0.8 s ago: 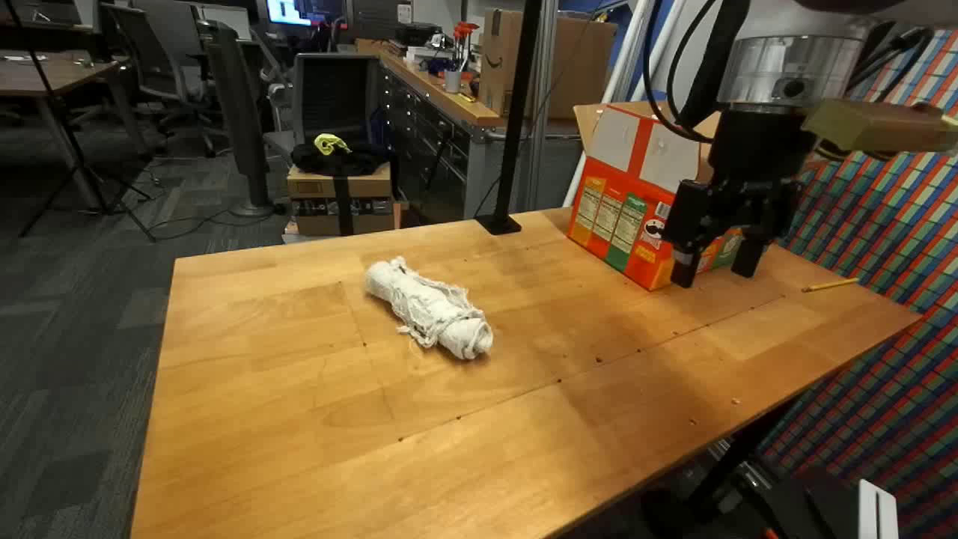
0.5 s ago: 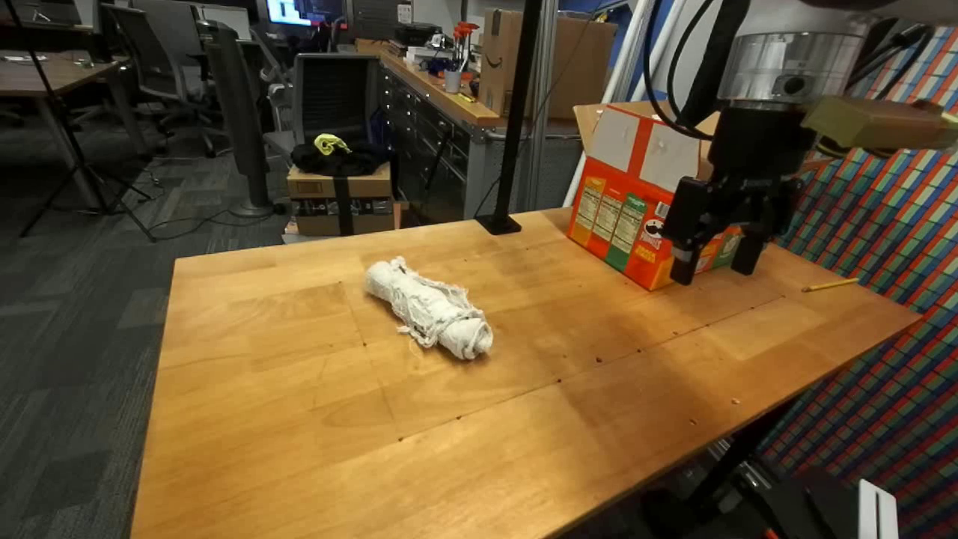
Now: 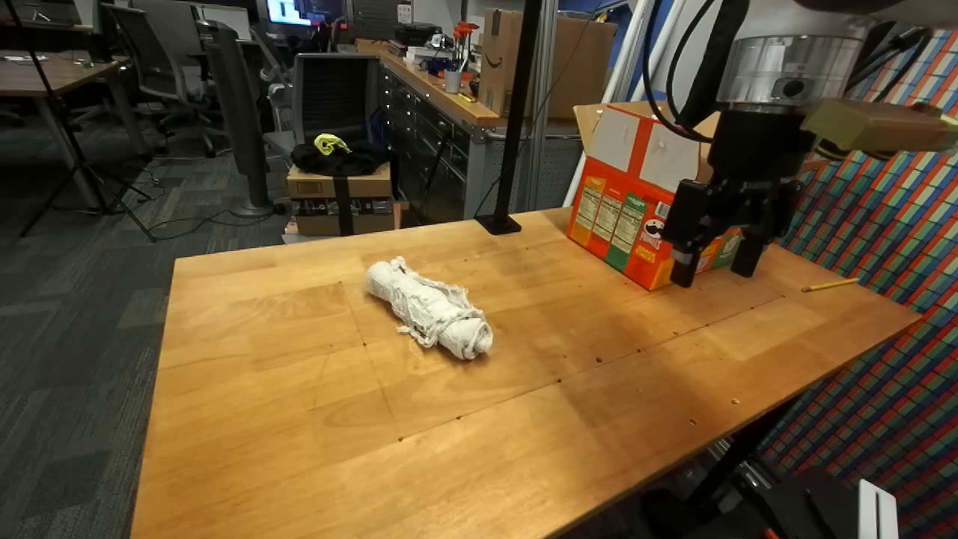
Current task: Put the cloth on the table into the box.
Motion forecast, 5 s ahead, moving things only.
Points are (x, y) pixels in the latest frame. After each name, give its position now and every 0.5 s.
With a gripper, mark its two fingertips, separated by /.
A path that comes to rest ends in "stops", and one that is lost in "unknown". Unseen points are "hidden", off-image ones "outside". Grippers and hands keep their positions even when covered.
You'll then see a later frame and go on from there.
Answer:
rolled white cloth: (430, 308) (430, 308) (430, 308) (430, 308) (430, 308) (430, 308) (430, 305) (432, 298) (434, 291) (463, 242) (503, 179)
gripper: (739, 272)/(683, 283) (679, 278)/(636, 296) (602, 265)/(568, 291) (531, 242)/(496, 267) (477, 243)/(443, 271) (449, 262)/(413, 292) (448, 291)/(414, 322) (443, 310)/(425, 328) (442, 298)/(437, 303) (460, 250)/(455, 255) (505, 186)/(500, 191)

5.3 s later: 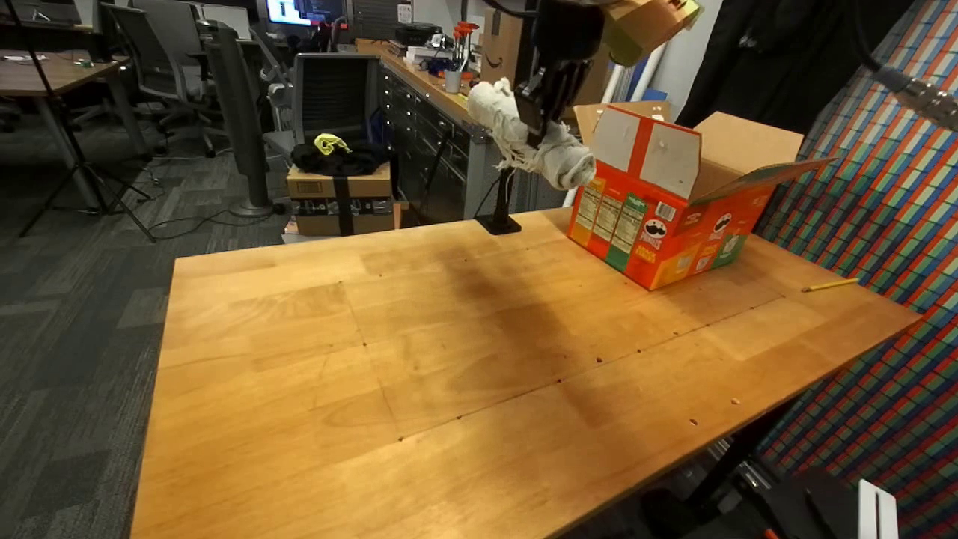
rolled white cloth: (530, 136) (589, 81) (665, 48) (712, 53) (720, 79) (716, 110) (714, 129) (714, 129) (714, 129) hidden hidden
gripper: (542, 139)/(536, 143) (598, 78)/(591, 82) (678, 45)/(670, 49) (730, 46)/(721, 51) (730, 98)/(722, 102) (726, 133)/(717, 137) (725, 133)/(717, 138) (725, 133)/(717, 138) (725, 133)/(717, 138) (727, 136)/(711, 145) (744, 95)/(701, 120)

